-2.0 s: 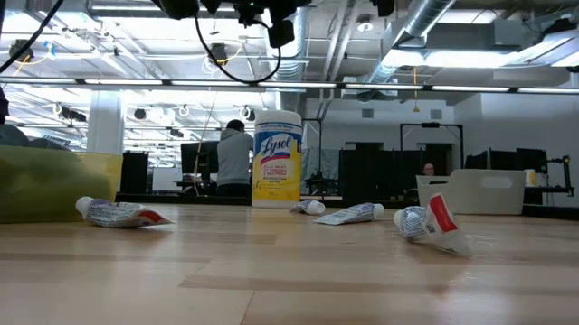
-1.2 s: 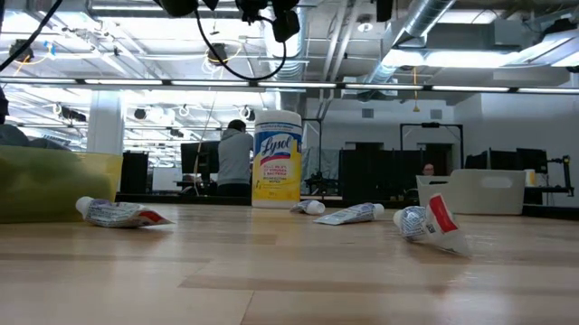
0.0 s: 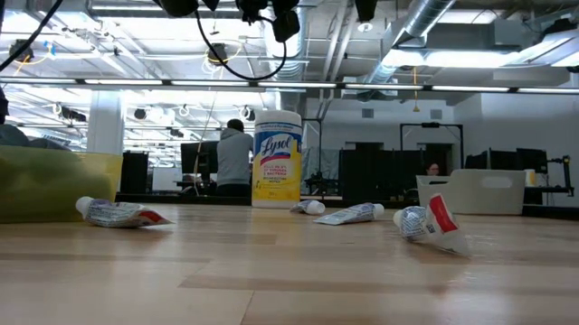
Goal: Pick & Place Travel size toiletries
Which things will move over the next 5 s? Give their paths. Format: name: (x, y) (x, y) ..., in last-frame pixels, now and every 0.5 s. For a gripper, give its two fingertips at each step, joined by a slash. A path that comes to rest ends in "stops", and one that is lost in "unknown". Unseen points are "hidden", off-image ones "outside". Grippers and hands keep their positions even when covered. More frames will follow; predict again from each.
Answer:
small toothpaste tube: hidden hidden hidden (400, 82) (441, 163) (448, 182) hidden hidden hidden hidden hidden
robot's left gripper: outside outside (305, 1)/outside outside outside outside outside (248, 18)/outside (241, 79)/(223, 33) (213, 103)/(188, 49) (183, 96)/(153, 41)
robot's right gripper: outside outside outside (398, 72)/(398, 72) (432, 151)/(432, 151) (448, 173)/(448, 173) (449, 175)/(454, 173) (442, 177)/(457, 173) (441, 168)/(455, 164) (438, 140)/(453, 139) (437, 133)/(452, 133)

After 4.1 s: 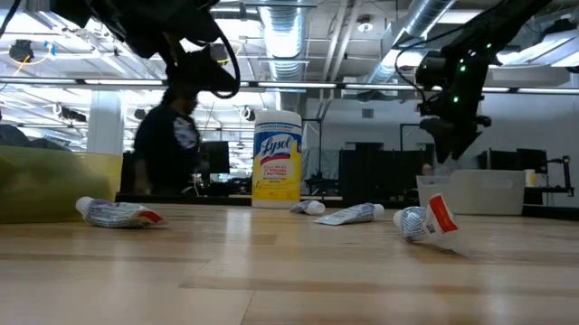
small toothpaste tube: (121, 213) (121, 213) (121, 213) (121, 213) (121, 213) (121, 213) (121, 213) (122, 213) (107, 208) (108, 208) (158, 211)
robot's left gripper: (238, 86)/(219, 39) (217, 85)/(191, 25) (176, 109)/(143, 58) (144, 178)/(104, 152) (198, 162)/(169, 144) (202, 193)/(169, 183) (182, 217)/(147, 222) (173, 220)/(147, 223) (167, 220)/(156, 222) (167, 220)/(166, 220) (227, 153)/(227, 153)
robot's right gripper: (440, 162)/(455, 159) (438, 137)/(453, 136) (436, 133)/(452, 133) (437, 133)/(452, 133) (437, 133)/(452, 133) (437, 133)/(452, 133) (437, 133)/(452, 133) (437, 133)/(452, 133) (437, 133)/(452, 133) (437, 134)/(452, 133) (431, 132)/(445, 133)

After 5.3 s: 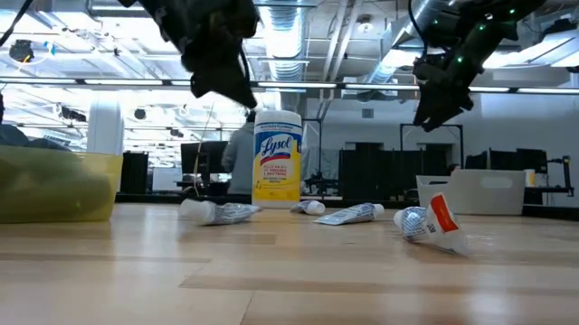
small toothpaste tube: (218, 213) (218, 213) (218, 213) (218, 213) (219, 213) (221, 213) (222, 213) (224, 206) (247, 151) (290, 22) hidden
robot's left gripper: (254, 108)/(254, 108) (239, 99)/(237, 90) (204, 189)/(210, 172) (200, 197)/(207, 189) (184, 211)/(192, 207) (172, 231)/(179, 229) (168, 232)/(174, 231) (176, 226)/(180, 224) (218, 164)/(223, 159) (277, 26)/(279, 17) outside
robot's right gripper: (415, 124)/(426, 130) (400, 112)/(408, 120) (393, 106)/(400, 115) (394, 107)/(401, 115) (394, 107)/(401, 115) (394, 107)/(401, 115) (394, 107)/(401, 115) (394, 107)/(401, 115) (390, 103)/(397, 112) (366, 45)/(359, 58) (361, 4)/(350, 20)

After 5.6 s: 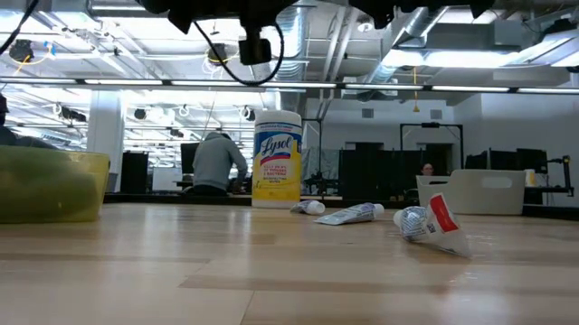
small toothpaste tube: hidden hidden hidden hidden hidden (381, 54) (447, 152) (456, 172) hidden hidden hidden
robot's left gripper: outside outside outside outside outside (322, 1)/outside (322, 4)/outside (326, 15)/outside (315, 71)/(326, 46) (302, 155)/(320, 143) (315, 159)/(326, 155)
robot's right gripper: outside outside outside outside outside (393, 54)/(393, 54) (457, 141)/(457, 141) (468, 171)/(469, 170) (458, 163)/(471, 157) (449, 151)/(465, 149) (447, 151)/(463, 149)

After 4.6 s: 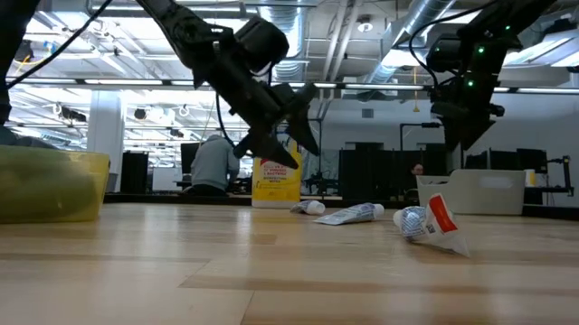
small toothpaste tube: (308, 208) (308, 208) (308, 208) (305, 208) (293, 208) (287, 209) (287, 209) (285, 209) (296, 209) (309, 193) (318, 112)
robot's left gripper: (299, 165)/(318, 153) (317, 160)/(326, 156) (332, 160)/(340, 156) (322, 197)/(330, 196) (299, 201)/(308, 196) (280, 160)/(297, 156) (277, 199)/(305, 194) (272, 215)/(301, 211) (280, 219)/(290, 217) (290, 199)/(295, 197) (303, 116)/(307, 111)
robot's right gripper: (449, 151)/(465, 150) (446, 151)/(463, 149) (443, 150)/(459, 150) (439, 149)/(454, 149) (439, 149)/(454, 149) (438, 149)/(453, 149) (436, 148)/(450, 148) (436, 148)/(449, 148) (436, 148)/(448, 147) (425, 141)/(433, 147) (381, 77)/(367, 88)

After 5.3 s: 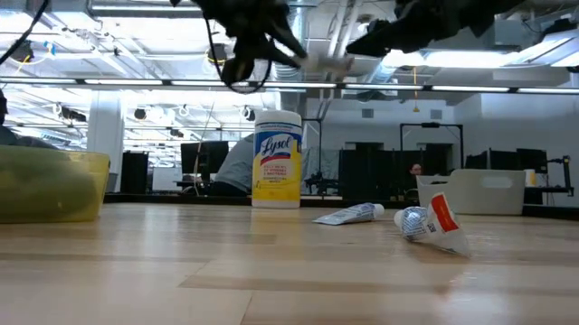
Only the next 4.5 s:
small toothpaste tube: (324, 64) (313, 5) (319, 1) (322, 1) (322, 1) hidden hidden hidden hidden hidden
robot's left gripper: (301, 69)/(304, 63) (291, 7)/outside outside outside outside outside outside outside stops
robot's right gripper: (367, 42)/(349, 51) outside/(338, 12) outside outside outside outside outside outside outside outside

